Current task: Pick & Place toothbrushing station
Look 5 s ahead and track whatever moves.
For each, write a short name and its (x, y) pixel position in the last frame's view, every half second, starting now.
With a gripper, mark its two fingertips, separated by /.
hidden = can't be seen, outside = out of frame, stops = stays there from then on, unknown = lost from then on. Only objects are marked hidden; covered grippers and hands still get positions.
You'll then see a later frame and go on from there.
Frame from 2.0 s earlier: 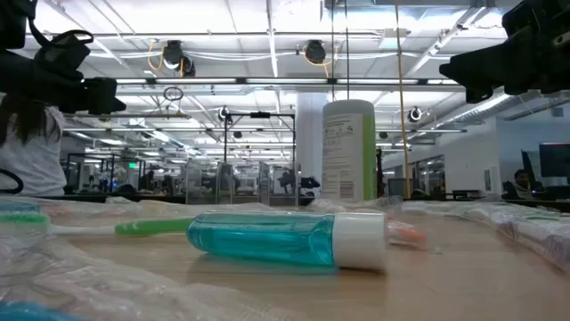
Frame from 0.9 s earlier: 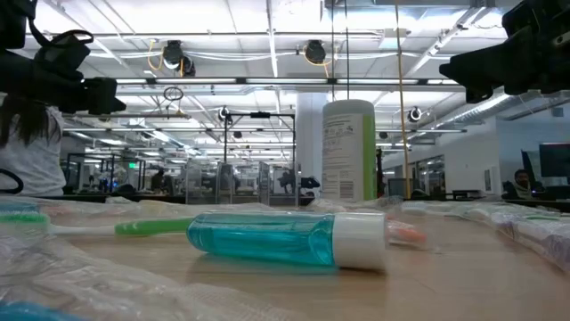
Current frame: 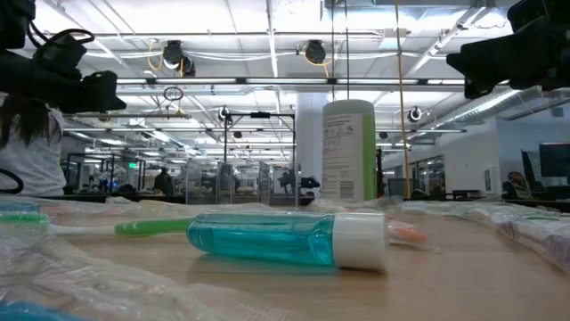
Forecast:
wrapped green and white toothbrush: (116, 203) (116, 203) (116, 203) (116, 203) (116, 203) (116, 203) (116, 203) (124, 191) (143, 162) (163, 132) (214, 73)
robot's left gripper: (114, 106)/(126, 105) (116, 110)/(128, 106) (139, 85)/(145, 75) (158, 86)/(168, 77) (124, 167)/(140, 162) (105, 199)/(125, 195) (107, 214)/(128, 212) (117, 210)/(121, 210) (141, 190)/(142, 190) (190, 113)/(191, 112) (233, 51)/(234, 50)
robot's right gripper: (464, 78)/(451, 84) (455, 45)/(446, 49) (439, 33)/(438, 39) (391, 63)/(394, 67) (380, 79)/(384, 81) stops

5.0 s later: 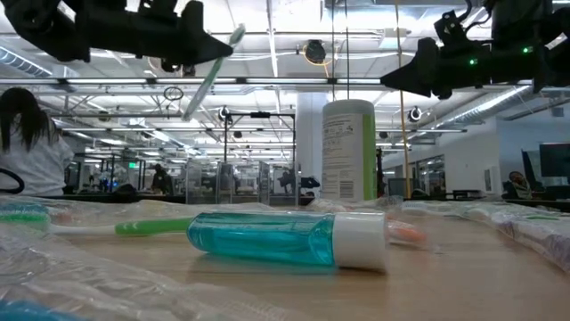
wrapped green and white toothbrush: (214, 73) (231, 114) (228, 133) (215, 151) (210, 160) (210, 165) (207, 167) stops
robot's left gripper: (233, 51)/(234, 50) (247, 90)/(248, 90) (237, 108)/(240, 108) (214, 110)/(219, 112) (199, 113)/(213, 117) (189, 112)/(208, 119) (188, 93)/(208, 100) (190, 42)/(209, 51) (238, 47)/(254, 50) (278, 60)/(286, 53) (191, 26)/(184, 15)

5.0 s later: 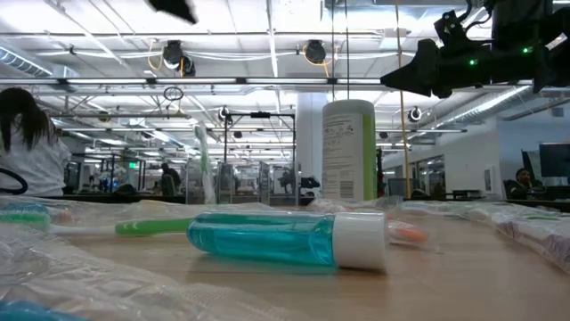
small blue mouthwash bottle: (16, 212) (16, 212) (16, 212) (22, 212) (30, 212) (41, 212) (53, 212) (104, 177) (187, 98) (239, 90) (245, 126)
robot's left gripper: (191, 26)/(184, 15) (61, 108)/(25, 89) (29, 175)/outside (19, 205)/outside (13, 211)/outside (18, 210)/outside (26, 224)/(2, 226) (66, 212)/(51, 215) (187, 85)/(180, 95) (238, 85)/(231, 96) (245, 110)/(237, 119)
robot's right gripper: (381, 79)/(385, 82) (377, 81)/(380, 85) (364, 82)/(363, 89) (350, 120)/(349, 124) (350, 124)/(348, 128) (350, 124)/(348, 128) (350, 124)/(348, 128) (350, 124)/(348, 128) (345, 116)/(344, 120) (355, 122)/(353, 126) (355, 116)/(353, 120)

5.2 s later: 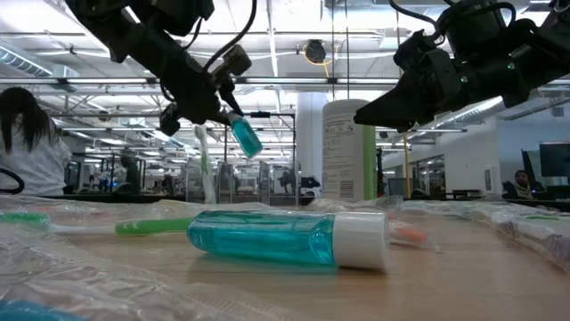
small blue mouthwash bottle: (244, 135) (242, 147) (243, 159) (248, 160) (251, 164) (253, 170) (256, 176) (258, 181) stops
robot's left gripper: (243, 115)/(234, 123) (246, 125)/(236, 132) (249, 138)/(239, 145) (251, 139)/(242, 147) (254, 138)/(244, 148) (263, 127)/(247, 146) (275, 90)/(267, 111) (268, 84)/(266, 81) (272, 141)/(275, 140) (266, 147)/(270, 152) (256, 143)/(261, 152)
robot's right gripper: (355, 115)/(353, 120) (355, 115)/(353, 120) (355, 116)/(354, 120) (355, 116)/(354, 120) (355, 116)/(353, 120) (355, 116)/(353, 120) (356, 116)/(353, 120) (349, 107)/(350, 111) (349, 105)/(351, 111) (349, 108)/(351, 114) (350, 110)/(352, 116)

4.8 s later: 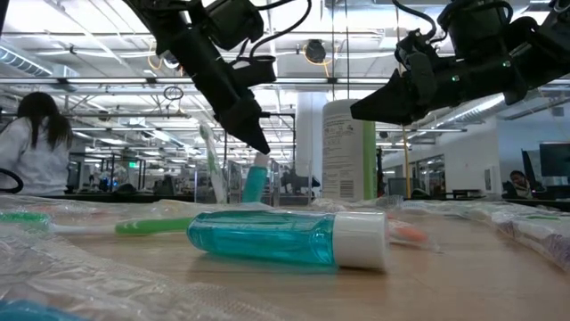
robot's left gripper: (263, 146)/(267, 152) (252, 140)/(257, 148) (246, 102)/(249, 100) (267, 148)/(273, 148) (262, 155)/(271, 158) (260, 153)/(269, 157) (253, 154)/(264, 159) (256, 137)/(267, 139) (267, 139)/(278, 141) (264, 156)/(275, 158) (257, 163)/(268, 166)

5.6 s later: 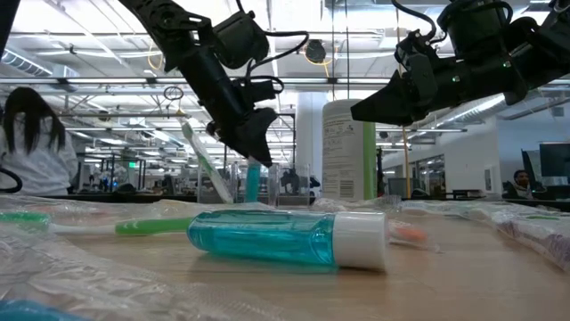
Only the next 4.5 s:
wrapped green and white toothbrush: (445, 208) (445, 208) (445, 208) (445, 208) (445, 208) (445, 208) (445, 208) (445, 208) (442, 201) (427, 166)
robot's left gripper: (260, 162)/(270, 165) (255, 149)/(265, 151) (223, 88)/(231, 84) (188, 85)/(192, 79) (182, 93)/(186, 85) (190, 83)/(192, 75) (189, 83)/(192, 76) (190, 82)/(192, 76) (189, 83)/(192, 75) (189, 75)/(190, 64)
robot's right gripper: (350, 112)/(352, 117) (350, 112)/(352, 117) (350, 112)/(352, 117) (350, 112)/(352, 118) (378, 166)/(383, 164) (432, 183)/(437, 179) (437, 186)/(441, 182) (437, 208)/(442, 203) (437, 213)/(439, 212) (410, 170)/(411, 170)

